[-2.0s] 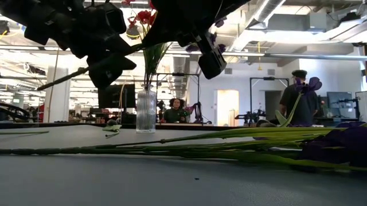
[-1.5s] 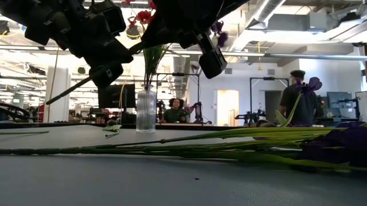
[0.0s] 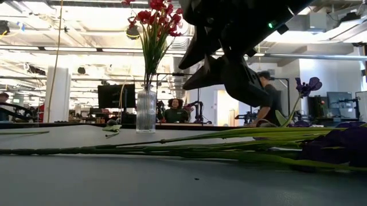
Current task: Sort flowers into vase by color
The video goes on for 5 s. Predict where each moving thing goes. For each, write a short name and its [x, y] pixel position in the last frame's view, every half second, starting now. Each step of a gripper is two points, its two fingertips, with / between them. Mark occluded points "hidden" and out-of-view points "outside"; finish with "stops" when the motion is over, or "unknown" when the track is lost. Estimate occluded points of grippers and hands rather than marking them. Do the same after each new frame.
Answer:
robot's left gripper: outside outside outside outside outside outside [40, 10]/[29, 0] [67, 37]/[54, 31] [66, 78]/[48, 76] [26, 119]/outside [9, 125]/outside

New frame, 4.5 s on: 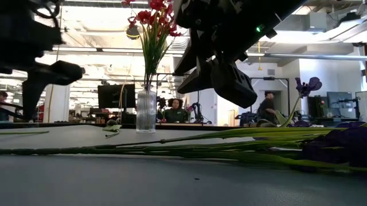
pink tulip: [24, 133] [24, 133] [15, 132] [19, 113] [67, 58] [104, 25] [116, 25] [126, 31] [128, 33] [129, 34] [129, 36]
robot's left gripper: [26, 119]/outside [9, 125]/outside [3, 138]/outside [9, 127]/[9, 127] [81, 51]/[81, 51] outside outside [125, 23]/[125, 23] [133, 33]/[133, 33] [134, 39]/[134, 39] [134, 46]/[134, 46]
robot's right gripper: [180, 89]/[179, 71] [181, 89]/[179, 71] [182, 88]/[180, 70] [184, 89]/[181, 70] [190, 92]/[188, 74] [190, 91]/[189, 74] [190, 92]/[189, 75] stops

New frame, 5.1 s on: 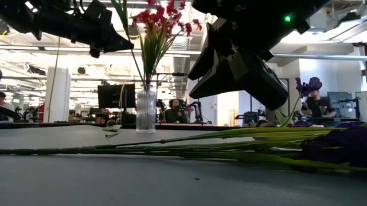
pink tulip: [129, 37] [129, 40] [129, 43] [134, 50] [136, 60] [138, 63] [139, 63] [139, 61] [139, 59] stops
red flower bunch: [159, 45] [147, 43] [140, 41] [149, 42] [148, 42] [153, 43] [156, 44] stops
robot's left gripper: [133, 47]/[133, 47] [132, 53]/[132, 53] [132, 55]/[132, 55] [139, 65]/[139, 65] [142, 76]/[142, 76] [143, 78]/[144, 78] [139, 80]/[142, 77] [125, 70]/[124, 62] [110, 71]/[100, 59] [111, 57]/[83, 43] [133, 127]/[106, 128]
robot's right gripper: [193, 93]/[192, 76] [192, 93]/[192, 76] [192, 93]/[192, 76] [196, 93]/[194, 75] [199, 30]/[203, 24] [209, 5]/[212, 4] [219, 13]/[222, 14] [228, 14]/[228, 21] [238, 25]/[238, 36] [255, 13]/[252, 29] [254, 13]/[252, 30]

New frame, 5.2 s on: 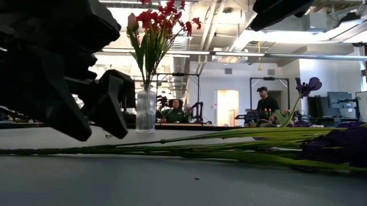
purple iris bunch with long leaves: [247, 144] [247, 144] [266, 137] [263, 51] [160, 23] hidden hidden hidden hidden hidden hidden
robot's left gripper: [125, 133]/[93, 135] [101, 153]/[69, 158] [106, 144]/[105, 144] [156, 63]/[156, 63] [144, 29]/[144, 29] outside outside outside outside outside outside
robot's right gripper: [255, 13]/[253, 30] [260, 28]/[257, 41] [259, 30]/[256, 42] outside outside [202, 35]/[207, 43] [160, 21]/[162, 32] outside outside outside outside

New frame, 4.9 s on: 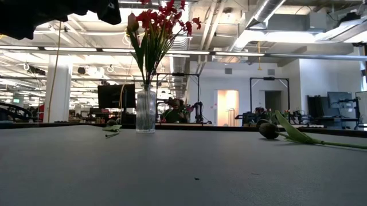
robot's left gripper: outside [126, 13]/[117, 6] [108, 48]/[104, 44] [100, 64]/[95, 62] [101, 65]/[97, 63] [95, 31]/[87, 24] outside outside outside outside outside

